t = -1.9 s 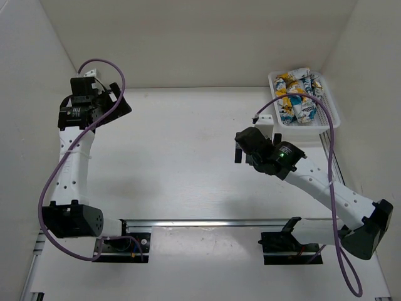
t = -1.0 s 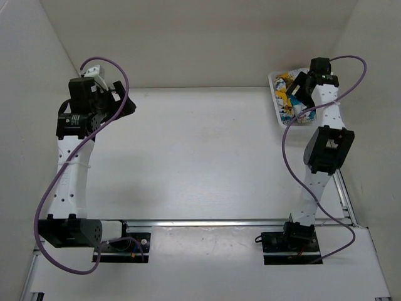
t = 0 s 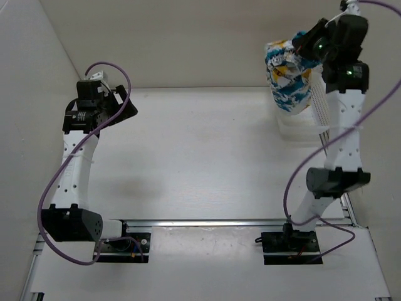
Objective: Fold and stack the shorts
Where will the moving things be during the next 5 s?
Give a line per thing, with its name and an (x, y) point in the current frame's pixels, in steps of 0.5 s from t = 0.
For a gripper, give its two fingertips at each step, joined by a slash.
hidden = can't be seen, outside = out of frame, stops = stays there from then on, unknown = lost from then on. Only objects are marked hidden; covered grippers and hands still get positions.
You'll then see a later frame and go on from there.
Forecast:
white, teal and yellow printed shorts: (289, 73) (222, 140) (210, 151) (208, 150) (205, 140) (217, 119) (224, 142) (224, 142) (221, 132) (214, 116) (206, 149)
robot's left gripper: (117, 118)/(136, 110) (118, 122)/(137, 112) (153, 147)/(171, 142) (163, 166)/(179, 162) (175, 134)/(175, 134) (147, 119)/(164, 114) (153, 159)/(156, 158) (158, 165)/(174, 158) (173, 150)/(173, 150) (143, 100)/(143, 100) (142, 163)/(154, 157)
robot's right gripper: (294, 42)/(294, 42) (244, 95)/(255, 97) (245, 155)/(258, 160) (220, 176)/(236, 180) (222, 135)/(222, 135) (254, 115)/(260, 115) (265, 170)/(265, 170) (257, 191)/(268, 201) (261, 167)/(261, 167) (264, 106)/(264, 106) (250, 166)/(251, 166)

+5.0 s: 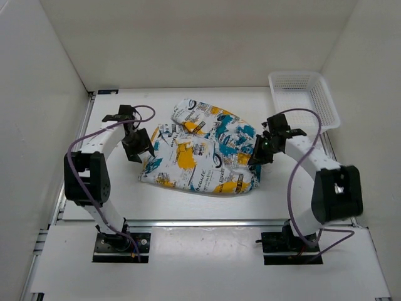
robot's left gripper: (142, 161)/(154, 155) (141, 168)/(154, 162) (153, 174)/(153, 173) (147, 173)/(152, 170) (141, 175)/(150, 170) (147, 171)/(147, 171) (146, 155)/(146, 155) (147, 149)/(147, 149) (147, 150)/(147, 150) stops
robot's right gripper: (249, 163)/(249, 163) (255, 174)/(267, 179) (255, 184)/(263, 189) (259, 178)/(259, 178) (259, 179)/(260, 180) (254, 182)/(255, 183) (261, 171)/(261, 171) (250, 172)/(257, 175) (252, 176)/(252, 176) (245, 178)/(253, 182) (251, 175)/(251, 175)

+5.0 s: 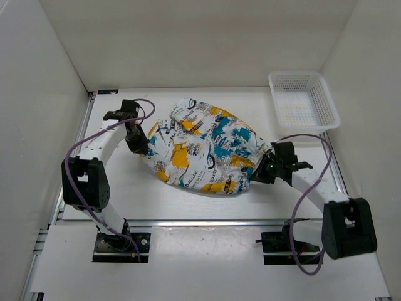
white, teal and yellow printed shorts: (204, 149) (208, 144) (207, 144) (207, 144) (207, 145) (208, 145) (208, 145) (208, 145) (206, 139) (206, 121) (212, 150)
robot's left gripper: (147, 153)/(147, 153) (148, 140)/(148, 140) (150, 140)/(153, 138) (134, 149)/(150, 141) (142, 157)/(157, 150) (149, 152)/(149, 152) (145, 153)/(145, 153) (145, 155)/(145, 155) (146, 155)/(146, 155) (146, 111)/(146, 111) (141, 173)/(155, 166)
robot's right gripper: (250, 177)/(250, 177) (260, 170)/(260, 170) (264, 165)/(264, 165) (259, 154)/(275, 161) (260, 160)/(277, 168) (260, 160)/(277, 168) (251, 174)/(264, 182) (242, 180)/(249, 187) (245, 172)/(245, 172) (263, 109)/(263, 109) (262, 182)/(263, 183)

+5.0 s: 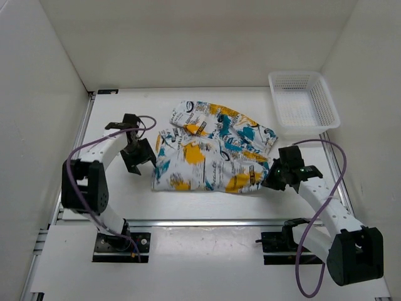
white, teal and yellow printed shorts: (212, 150) (213, 155) (213, 155) (214, 155) (214, 154) (215, 147) (212, 129) (198, 152) (191, 174) (193, 154) (197, 166)
robot's left gripper: (141, 173)/(155, 166) (142, 195)/(156, 186) (150, 203)/(166, 192) (162, 189)/(162, 189) (162, 188)/(162, 188) (161, 170)/(161, 170) (129, 99)/(129, 99) (74, 116)/(74, 116) (138, 85)/(138, 85) (143, 92)/(143, 92) (143, 146)/(143, 146)
robot's right gripper: (262, 183)/(263, 183) (258, 183)/(268, 189) (258, 182)/(268, 189) (258, 181)/(270, 190) (258, 187)/(268, 194) (261, 175)/(261, 175) (278, 125)/(278, 125) (298, 148)/(298, 148) (260, 132)/(260, 132) (245, 120)/(245, 120) (252, 142)/(252, 142)

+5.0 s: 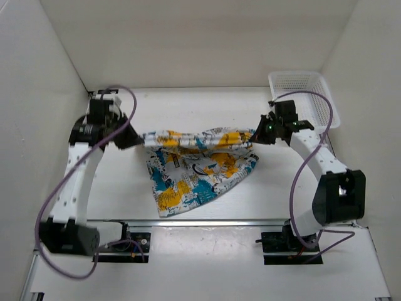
white, teal and yellow printed shorts: (197, 166) (201, 177) (207, 182) (208, 181) (208, 168) (200, 156) stops
robot's left gripper: (142, 141)/(142, 141) (158, 192)/(158, 192) (165, 204)/(167, 203) (159, 216)/(173, 209) (164, 183)/(164, 183) (141, 167)/(156, 158) (143, 170)/(153, 166) (148, 166)/(148, 166) (149, 165)/(159, 161) (156, 166)/(156, 166) (149, 129)/(149, 129)
robot's right gripper: (251, 140)/(251, 140) (262, 164)/(262, 164) (268, 172)/(270, 172) (262, 178)/(274, 187) (258, 175)/(258, 175) (248, 167)/(260, 177) (257, 166)/(261, 168) (260, 163)/(260, 163) (260, 161)/(260, 161) (260, 161)/(260, 161) (262, 138)/(262, 138)

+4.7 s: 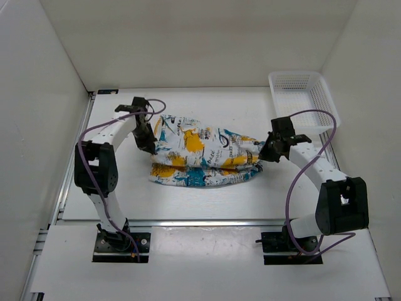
white, teal and yellow printed shorts: (201, 153) (203, 157) (204, 158) (204, 158) (209, 161) (208, 161) (200, 160) (192, 164) stops
robot's left gripper: (154, 153)/(154, 153) (148, 147)/(148, 147) (144, 188)/(161, 179) (154, 182)/(154, 182) (161, 190)/(164, 189) (165, 167)/(165, 167) (163, 169)/(163, 169) (163, 169)/(163, 169) (152, 162)/(152, 162) (169, 157)/(183, 153) (179, 166)/(189, 165)
robot's right gripper: (260, 157)/(260, 157) (265, 147)/(265, 147) (257, 170)/(268, 176) (251, 168)/(260, 175) (264, 170)/(264, 170) (268, 154)/(268, 154) (223, 142)/(223, 142) (185, 159)/(185, 159) (179, 158)/(194, 153) (217, 160)/(218, 160) (223, 160)/(227, 160)

